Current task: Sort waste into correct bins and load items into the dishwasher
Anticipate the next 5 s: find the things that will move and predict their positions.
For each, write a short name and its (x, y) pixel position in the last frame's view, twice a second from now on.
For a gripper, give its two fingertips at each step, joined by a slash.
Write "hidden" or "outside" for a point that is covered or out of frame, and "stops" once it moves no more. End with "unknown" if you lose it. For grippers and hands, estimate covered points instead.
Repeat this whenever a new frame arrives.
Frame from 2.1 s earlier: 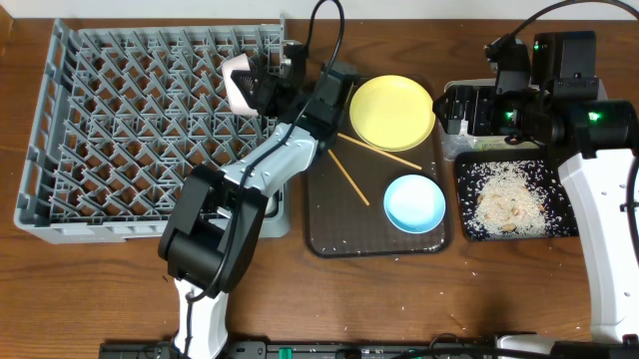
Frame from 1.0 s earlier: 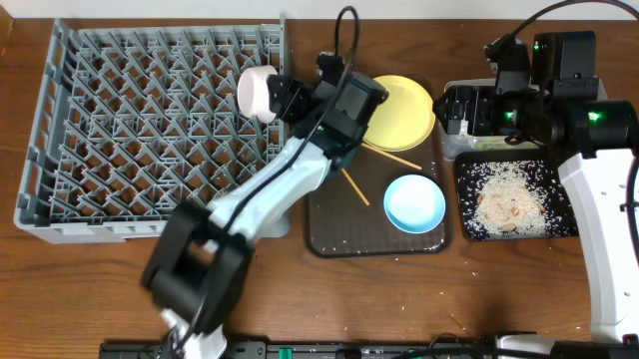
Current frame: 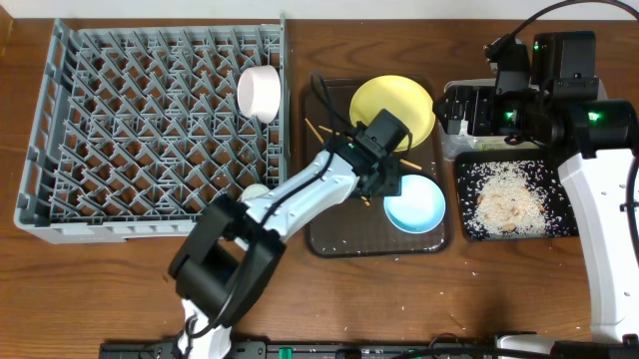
light blue bowl: (414, 203) (414, 203) (409, 187) (341, 138) (284, 128) (227, 118) (225, 118) (226, 120) (231, 122) (249, 138) (252, 148)
robot's left gripper: (368, 186)/(393, 183) (371, 193)/(391, 190) (375, 190)/(377, 189) (288, 136)/(290, 136) (188, 104)/(189, 104) (213, 109)/(214, 109) (214, 111)/(215, 111) (209, 115)/(210, 115) (211, 120)/(213, 120) (218, 140)/(231, 142) (234, 149)/(264, 150)

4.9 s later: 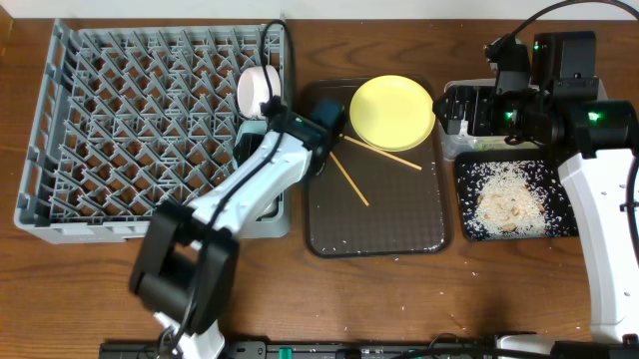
yellow plate: (392, 113) (392, 113) (392, 113) (392, 113) (390, 114) (384, 118) (384, 118) (384, 118) (385, 117) (387, 118) (383, 123)
wooden chopstick: (370, 148) (370, 148) (370, 148) (370, 148) (368, 152) (357, 167) stops
robot's left gripper: (231, 151)/(255, 153) (271, 113)/(313, 106) (333, 106)/(369, 98) (338, 119)/(363, 109) (350, 126)/(370, 119) (348, 126)/(367, 119) (334, 119)/(353, 113) (329, 123)/(347, 117) (334, 128)/(351, 122) (341, 125)/(343, 124) (328, 91)/(330, 91)

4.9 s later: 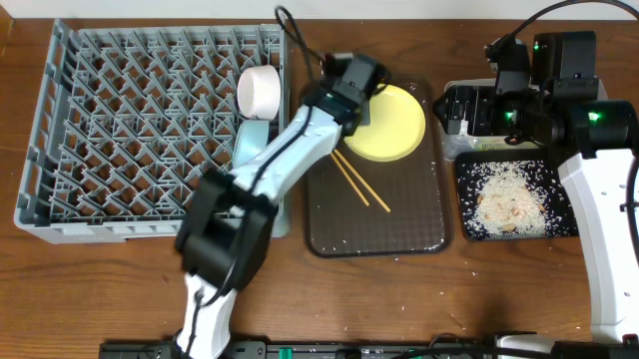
yellow plate: (383, 123) (383, 123) (383, 123) (383, 123) (383, 123) (383, 120) (382, 115) (371, 101) (318, 54) (231, 40) (194, 65)
robot's left gripper: (334, 104)/(335, 103) (314, 76)/(317, 76) (323, 112)/(347, 107) (324, 128)/(347, 117) (335, 136)/(357, 125) (342, 135)/(360, 125) (350, 133)/(351, 132) (335, 110)/(336, 110) (274, 69)/(275, 68) (165, 58)/(167, 57) (140, 68)/(142, 67)

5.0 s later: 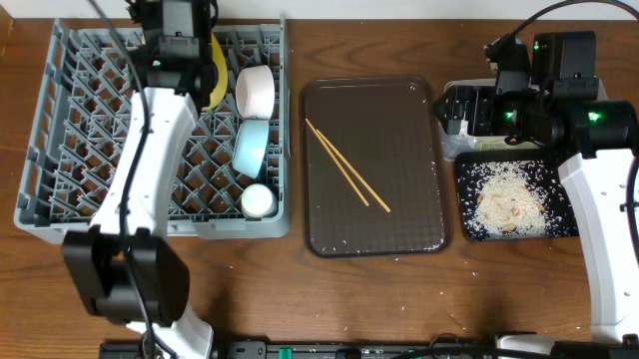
yellow plate: (194, 65) (194, 71) (189, 67) (196, 72) (203, 77) (207, 77) (205, 85) (204, 91) stops
robot's left gripper: (140, 68)/(142, 67) (143, 67)/(145, 67) (140, 56)/(142, 56) (140, 49)/(142, 49) (154, 52)/(155, 52) (152, 61)/(179, 59) (209, 85)/(242, 76) (302, 129)/(340, 119) (344, 158)/(378, 149) (344, 166)/(376, 155) (354, 168)/(367, 164)

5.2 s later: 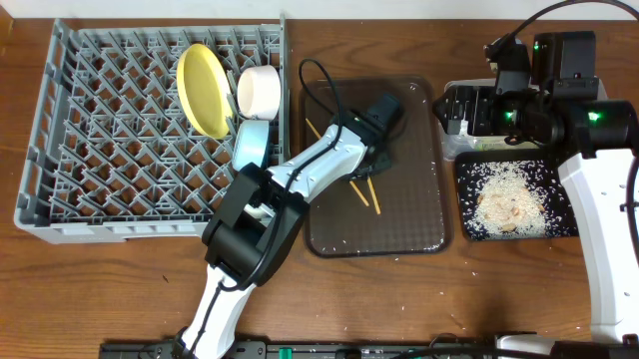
wooden chopstick: (365, 162) (367, 153) (277, 132) (207, 146) (223, 161) stops
wooden chopstick: (337, 163) (337, 163) (337, 163) (337, 163) (337, 163) (337, 163) (337, 163) (337, 163) (337, 162) (337, 162) (358, 164)
robot's left gripper: (359, 167)/(362, 166) (361, 153)/(363, 153) (261, 124)/(264, 124) (196, 144)/(198, 144) (186, 148)/(212, 146) (235, 128)/(261, 122) (319, 147)/(343, 140) (324, 172)/(345, 163) (327, 176)/(346, 167) (336, 173)/(337, 172) (341, 172)/(343, 171)

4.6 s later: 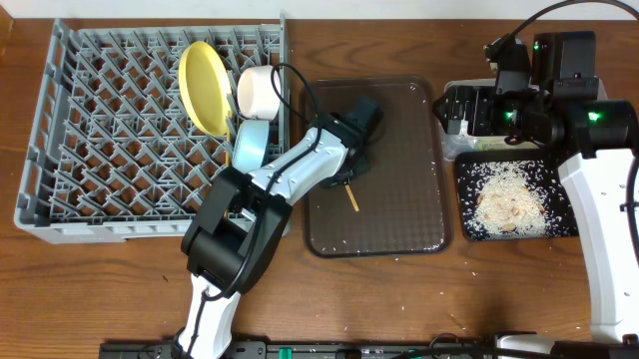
wooden chopstick: (337, 162) (361, 164) (385, 167) (404, 169) (416, 169) (420, 169) (420, 169) (420, 169) (420, 169) (415, 166) (399, 157)
robot's left gripper: (336, 173)/(337, 172) (342, 169)/(343, 168) (307, 151)/(309, 151) (336, 144)/(355, 142) (377, 149)/(401, 148) (382, 152)/(406, 152) (392, 160)/(415, 162) (396, 159)/(419, 164) (408, 164)/(428, 175) (400, 161)/(420, 173) (368, 150)/(390, 155)

